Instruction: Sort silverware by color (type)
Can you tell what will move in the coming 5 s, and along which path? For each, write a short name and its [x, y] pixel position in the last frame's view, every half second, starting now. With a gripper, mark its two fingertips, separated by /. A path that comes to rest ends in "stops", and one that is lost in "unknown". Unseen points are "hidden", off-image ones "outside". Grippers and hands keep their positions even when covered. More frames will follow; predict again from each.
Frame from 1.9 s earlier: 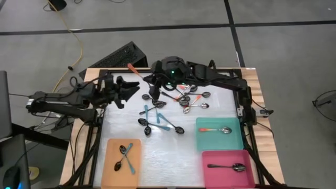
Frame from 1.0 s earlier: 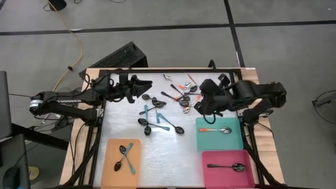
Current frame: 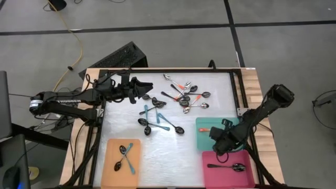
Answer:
orange-handled silver spoon: [219, 132] [216, 137] stops
robot's left gripper: [153, 84]/[153, 86] [152, 83]/[153, 85] [152, 82]/[153, 85] [152, 82]/[153, 85] [152, 82]/[153, 85] [153, 85]/[153, 87] [153, 87]/[153, 89] [149, 86]/[150, 88] [146, 84]/[148, 86] [143, 79]/[144, 81] [142, 78]/[144, 80]
robot's right gripper: [217, 135]/[217, 135] [215, 138]/[215, 138] [215, 139]/[215, 138] [215, 139]/[215, 136] [212, 138]/[214, 134] [211, 134]/[213, 130] [201, 129]/[203, 125] [190, 111]/[193, 108] [186, 93]/[189, 91] [182, 101]/[185, 98] [173, 101]/[175, 97]

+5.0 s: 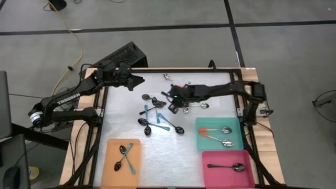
orange-handled silver spoon: [192, 104] [192, 104] [188, 109] [182, 113] [178, 115] stops
orange-handled silver spoon: [196, 106] [196, 106] [195, 109] [193, 117] [192, 122] stops
black spoon: hidden [198, 94] [195, 101] [192, 106] [191, 108] [191, 108] [191, 108] [191, 108] [190, 106] [191, 99] [193, 93]
robot's right gripper: [173, 101]/[175, 97] [177, 100]/[181, 94] [179, 102]/[182, 98] [181, 101]/[181, 101] [178, 91]/[178, 90] [185, 98]/[188, 95] [188, 106]/[192, 101] [191, 107]/[193, 105] [188, 103]/[188, 103] [174, 93]/[174, 93] [178, 98]/[178, 98]

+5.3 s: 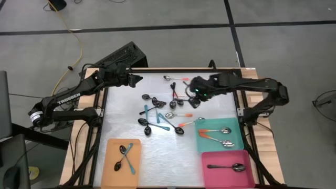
black spoon: [194, 90] [205, 114] [216, 138] [222, 157] [224, 172] [225, 177] [225, 174] [223, 169] [222, 169] [222, 170] [222, 173]
robot's right gripper: [197, 96]/[197, 96] [220, 111]/[220, 111] [221, 140]/[221, 140] [233, 172]/[233, 172] [235, 182]/[235, 182] [232, 179]/[232, 179] [232, 178]/[232, 178] [232, 173]/[232, 173] [230, 172]/[230, 172] stops

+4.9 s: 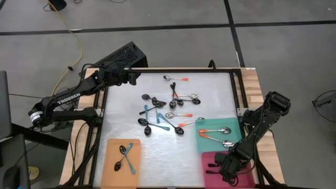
robot's left gripper: [137, 73]/[140, 74] [137, 73]/[141, 74] [137, 73]/[141, 74] [139, 76]/[142, 77] [138, 77]/[141, 77] [142, 84]/[144, 87] [149, 99]/[151, 103] [149, 97]/[151, 101] [141, 87]/[142, 91] [140, 88]/[142, 91] [139, 86]/[142, 88]
robot's right gripper: [229, 172]/[230, 170] [229, 173]/[230, 171] [230, 167]/[230, 166] [209, 136]/[209, 135] [198, 104]/[200, 102] [183, 108]/[186, 104] [173, 114]/[175, 110] [167, 115]/[168, 112] [164, 116]/[166, 112] [165, 124]/[167, 120] [169, 127]/[171, 122]

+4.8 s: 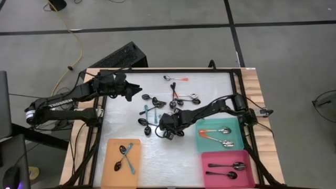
blue-handled black spoon: [172, 125] [172, 124] [170, 119] [165, 114] [162, 108] [161, 106] [162, 102] [162, 100] [163, 101] [162, 100] [158, 96]
robot's left gripper: [139, 86]/[142, 88] [139, 86]/[141, 88] [139, 86]/[142, 88] [138, 77]/[140, 80] [135, 71]/[138, 73] [136, 71]/[139, 74] [135, 68]/[138, 69] [142, 70]/[144, 72] [142, 70]/[144, 72] [142, 70]/[144, 72] [147, 80]/[149, 82]
robot's right gripper: [169, 126]/[171, 122] [170, 124]/[171, 123] [167, 120]/[167, 120] [162, 112]/[162, 112] [159, 104]/[159, 104] [158, 103]/[158, 103] [159, 98]/[159, 98] [160, 98]/[160, 98] [160, 99]/[160, 99] [161, 98]/[161, 98] [156, 94]/[156, 94]

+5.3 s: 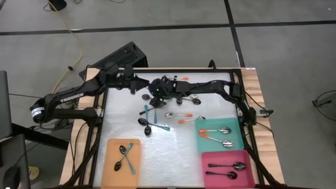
blue-handled black spoon: [155, 93] [153, 92] [155, 83] [157, 77] [151, 87] [145, 97] [138, 108] [133, 128] [127, 148] [128, 154] [129, 155]
robot's left gripper: [149, 81]/[150, 83] [145, 77]/[145, 81] [143, 68]/[145, 71] [144, 67]/[147, 70] [143, 64]/[146, 67] [147, 70]/[150, 73] [128, 70]/[128, 74] [116, 68]/[115, 72] [118, 69]/[118, 73] stops
robot's right gripper: [152, 92]/[152, 92] [150, 92]/[150, 92] [152, 86]/[152, 86] [155, 76]/[155, 76] [152, 80]/[152, 80] [146, 85]/[146, 85] [133, 113]/[133, 113] [121, 147]/[121, 147] [121, 154]/[121, 154] [126, 159]/[126, 159] [125, 158]/[125, 158]

